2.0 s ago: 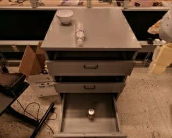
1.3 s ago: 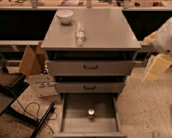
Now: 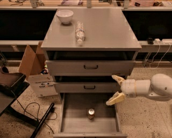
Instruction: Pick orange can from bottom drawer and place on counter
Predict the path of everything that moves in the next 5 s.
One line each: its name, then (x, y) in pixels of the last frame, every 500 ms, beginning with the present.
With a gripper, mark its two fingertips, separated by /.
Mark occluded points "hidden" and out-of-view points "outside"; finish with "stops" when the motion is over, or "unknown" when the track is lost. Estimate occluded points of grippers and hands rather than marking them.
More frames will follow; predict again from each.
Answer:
robot gripper: (112, 76)/(106, 104) (110, 80)/(105, 107) (110, 83)/(105, 108) (110, 87)/(105, 110) (110, 90)/(105, 111) (109, 93)/(105, 112) (106, 95)/(102, 114) (101, 99)/(98, 118) (96, 104)/(95, 123) (91, 106)/(90, 121) (88, 107)/(87, 118)

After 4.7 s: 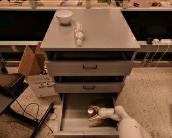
orange can: (90, 113) (88, 113) (87, 116) (89, 117) (97, 115) (106, 108) (114, 96) (120, 87) (123, 81) (126, 72) (129, 62)
robot gripper: (90, 106)/(89, 120) (87, 107)/(86, 117) (85, 110)/(84, 119) (88, 111)/(87, 119) (95, 108)/(94, 117) (104, 101)/(103, 110) (112, 88)/(111, 98) (119, 78)/(117, 87) (121, 72)/(120, 81) (124, 62)/(122, 70) (127, 53)/(124, 60)

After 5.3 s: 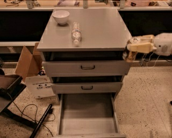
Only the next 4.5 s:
orange can: (132, 50) (131, 31) (126, 22) (119, 19) (116, 22) (114, 24) (115, 23) (117, 28) stops
robot gripper: (130, 40)/(127, 47) (129, 21)/(126, 28) (124, 12)/(121, 17) (118, 10)/(115, 14) (114, 13)/(111, 17) (112, 15)/(109, 19) (112, 14)/(110, 18) (117, 11)/(113, 19) (129, 6)/(127, 14) (138, 2)/(136, 11)

